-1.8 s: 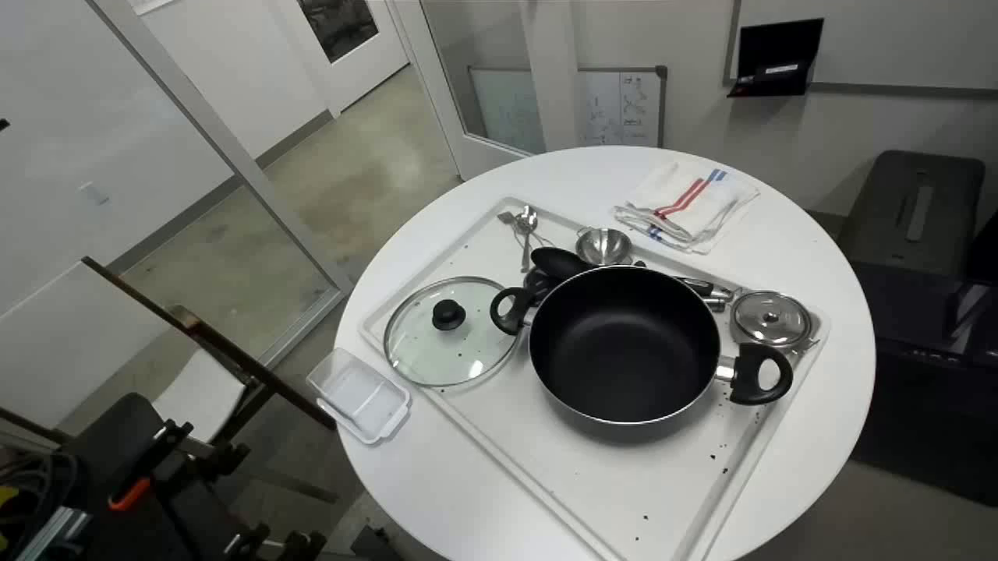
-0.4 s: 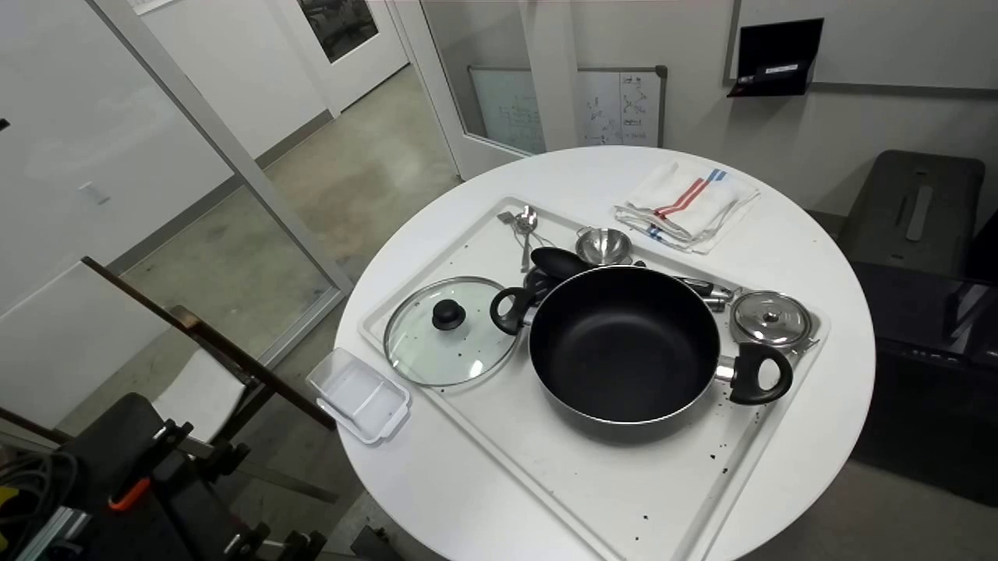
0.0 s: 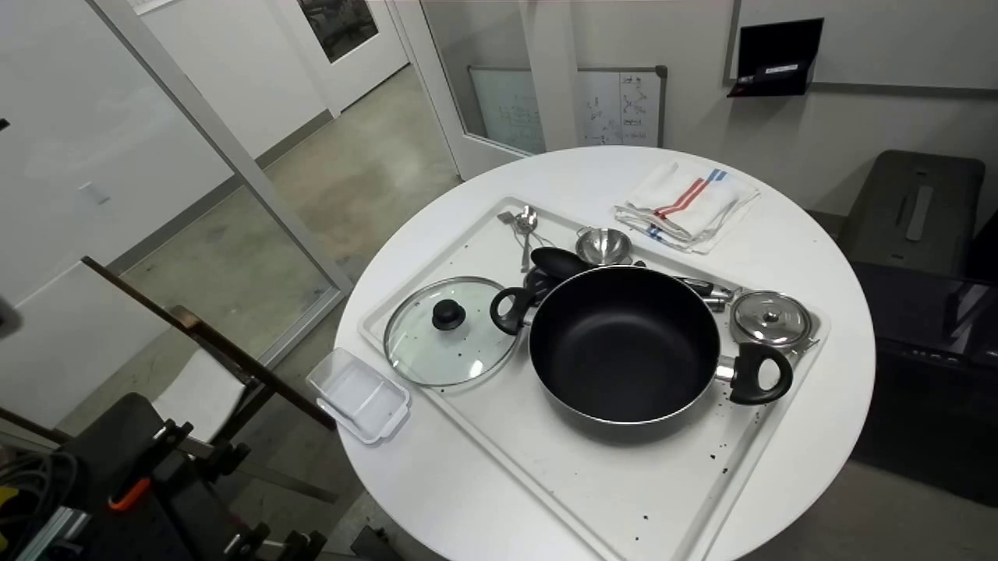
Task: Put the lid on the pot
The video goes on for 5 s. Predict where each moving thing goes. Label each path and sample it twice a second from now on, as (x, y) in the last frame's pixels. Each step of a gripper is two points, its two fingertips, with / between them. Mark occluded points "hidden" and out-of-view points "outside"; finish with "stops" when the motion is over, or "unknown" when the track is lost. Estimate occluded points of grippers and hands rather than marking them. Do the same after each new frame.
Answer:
gripper: outside (223, 303)/(162, 286) (341, 310)/(277, 304) (403, 319)/(342, 317) (434, 319)/(378, 320) (455, 308)/(401, 312) (465, 297)/(415, 304) (464, 313)/(414, 320) (469, 308)/(420, 316) (467, 307)/(419, 315) (462, 313)/(422, 319)

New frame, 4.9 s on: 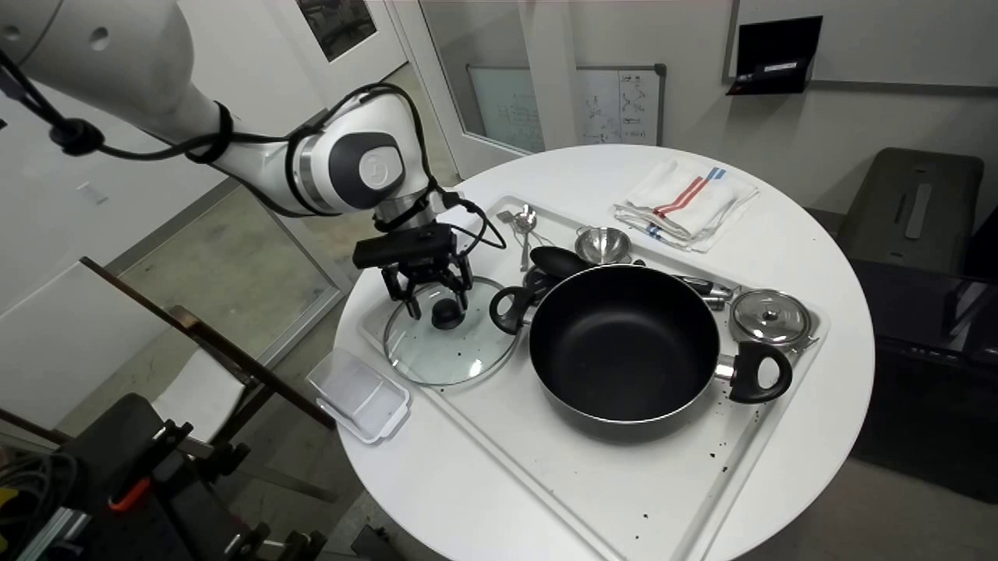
glass lid with black knob: (452, 330) (450, 329) (448, 327) (443, 321) (434, 307) (425, 292) (435, 281) (475, 275) (514, 270) (558, 282) (593, 304)
gripper: (463, 312)/(420, 319) (458, 315)/(432, 319) (458, 314)/(432, 319) (450, 307)/(424, 312) (432, 295)/(405, 300) (428, 278)/(399, 284) (431, 261)/(401, 265) (461, 254)/(430, 254) (511, 249)/(479, 244) (559, 270)/(528, 259) (594, 298)/(565, 281)

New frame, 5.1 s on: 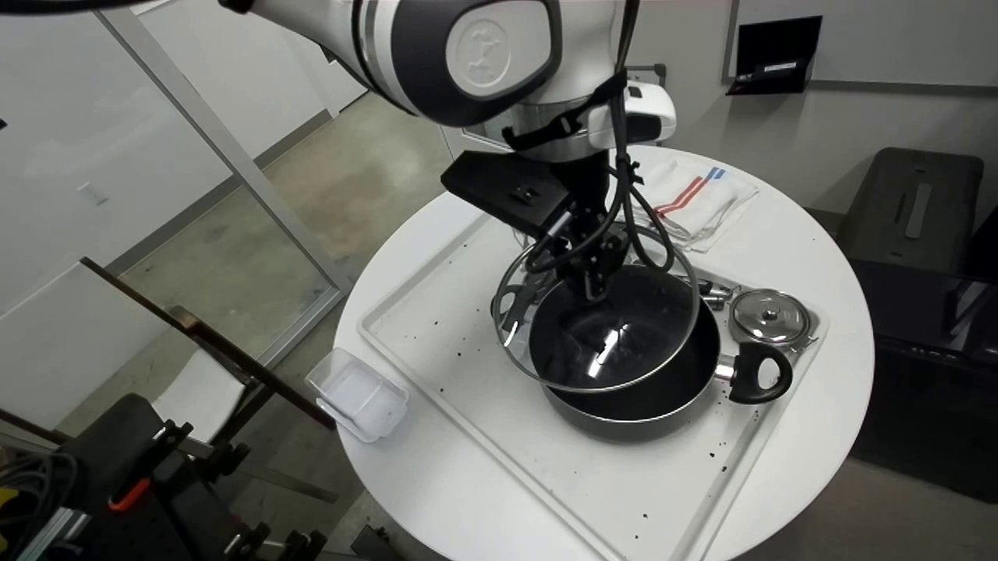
glass lid with black knob: (597, 307) (616, 316) (624, 324) (628, 330) (629, 334) (630, 338) (627, 338) (623, 337) stops
gripper: (598, 299)/(569, 282) (619, 308)/(592, 288) (626, 316)/(600, 297) (635, 328)/(609, 307) (635, 334)/(609, 313) (634, 334)/(609, 313) (632, 333)/(607, 313) (629, 333)/(604, 313) (622, 333)/(598, 312) (618, 335)/(593, 313) (629, 324)/(584, 284)

